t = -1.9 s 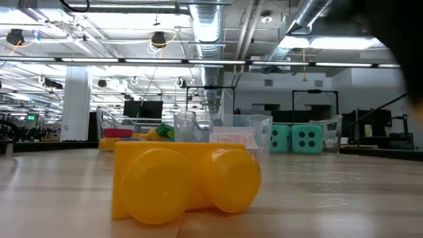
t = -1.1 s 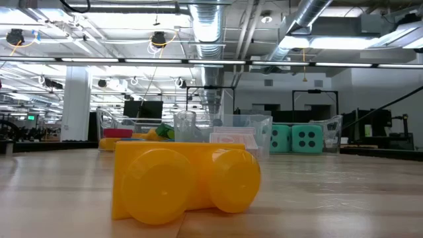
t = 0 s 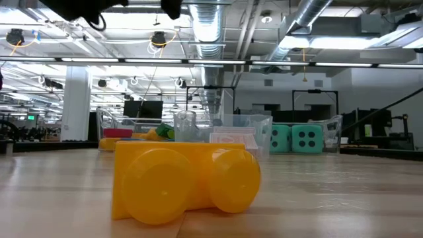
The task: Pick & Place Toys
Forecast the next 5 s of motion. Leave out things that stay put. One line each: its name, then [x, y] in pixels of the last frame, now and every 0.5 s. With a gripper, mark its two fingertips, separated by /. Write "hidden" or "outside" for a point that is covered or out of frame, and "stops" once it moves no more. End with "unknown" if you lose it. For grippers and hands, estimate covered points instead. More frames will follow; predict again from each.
robot's left gripper: outside outside outside outside [141, 0]/outside [143, 2]/outside [150, 6]/outside outside outside outside outside

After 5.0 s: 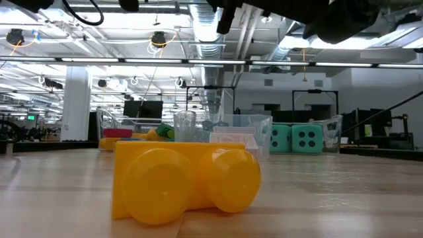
small orange block: hidden hidden hidden hidden [167, 48] [171, 82] [159, 100] [150, 105] [146, 107] hidden hidden
robot's left gripper: outside outside outside outside [163, 52]/[167, 56] [175, 89]/[178, 91] [159, 108]/[162, 108] [142, 116]/[145, 116] stops

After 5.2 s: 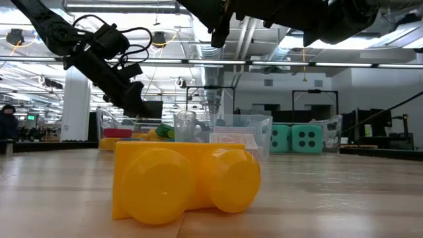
large yellow two-stud block: [185, 181] [185, 181] [185, 181] [185, 181] [185, 181] [185, 181] [185, 181] [185, 181] [185, 181] [181, 180] [172, 179]
robot's left gripper: [142, 114]/[147, 115] [143, 113]/[149, 113] [148, 107]/[153, 107] [162, 56]/[162, 50] [162, 5]/outside [162, 0]/outside stops
robot's right gripper: outside outside outside outside outside outside outside outside [176, 68]/[143, 90] [211, 164]/[164, 141] [223, 178]/[169, 149]

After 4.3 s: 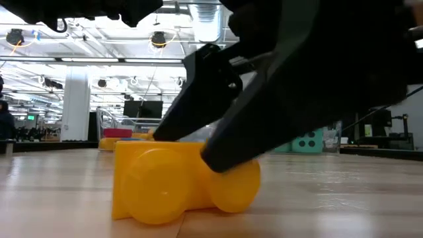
large yellow two-stud block: [185, 181] [176, 179] [166, 178] [157, 170] [173, 95] [209, 34] [224, 26] [220, 29] [212, 32] [206, 33] [204, 34]
robot's left gripper: [163, 2]/outside [163, 2]/outside [163, 2]/outside [163, 2]/outside [163, 3]/outside [163, 5]/outside [172, 13]/outside [190, 37]/[190, 14] [191, 41]/[190, 12] [198, 42]/[196, 12] [204, 38]/[202, 12]
robot's right gripper: [205, 152]/[158, 137] [226, 179]/[171, 149] [217, 175]/[169, 149] [218, 169]/[171, 150] [198, 121]/[177, 104] [224, 35]/[225, 9] [235, 39]/[237, 11] [230, 44]/[230, 17] [218, 40]/[220, 14] [208, 49]/[211, 26] [208, 48]/[210, 25]

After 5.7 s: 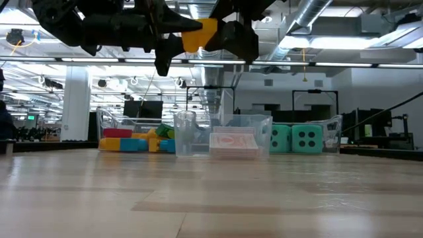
large yellow two-stud block: [200, 35] [179, 52] [158, 69] [145, 84] [143, 97] [141, 110] [134, 128] [131, 133] stops
robot's left gripper: [203, 39]/[202, 28] [202, 46]/[202, 35] [187, 77]/[188, 69] [134, 83]/[140, 82] [136, 104]/[143, 105] [139, 106]/[146, 107] [135, 106]/[146, 107] [143, 89]/[151, 91] [142, 66]/[142, 66] [128, 60]/[128, 60] [113, 44]/[113, 44]
robot's right gripper: [208, 48]/[210, 24] [205, 47]/[209, 17] [220, 26]/outside [237, 26]/[247, 3] [237, 26]/[248, 4] [238, 26]/[248, 4] [237, 26]/[248, 4] [243, 24]/[257, 4] [248, 33]/[263, 13] [243, 38]/[258, 23] [243, 40]/[257, 25]

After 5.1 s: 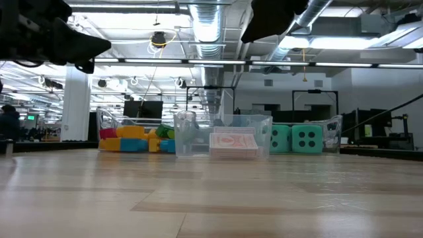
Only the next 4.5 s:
robot's left gripper: [111, 45]/[111, 45] [107, 49]/[107, 49] [110, 55]/[110, 55] [114, 63]/[114, 63] [115, 74]/[115, 74] stops
robot's right gripper: [243, 40]/[257, 25] [242, 43]/[254, 30] [225, 36]/[240, 31] outside outside [292, 45]/[292, 45] [321, 68]/[321, 68] [327, 74]/[327, 74] [343, 69]/[343, 69] [340, 62]/[340, 62]

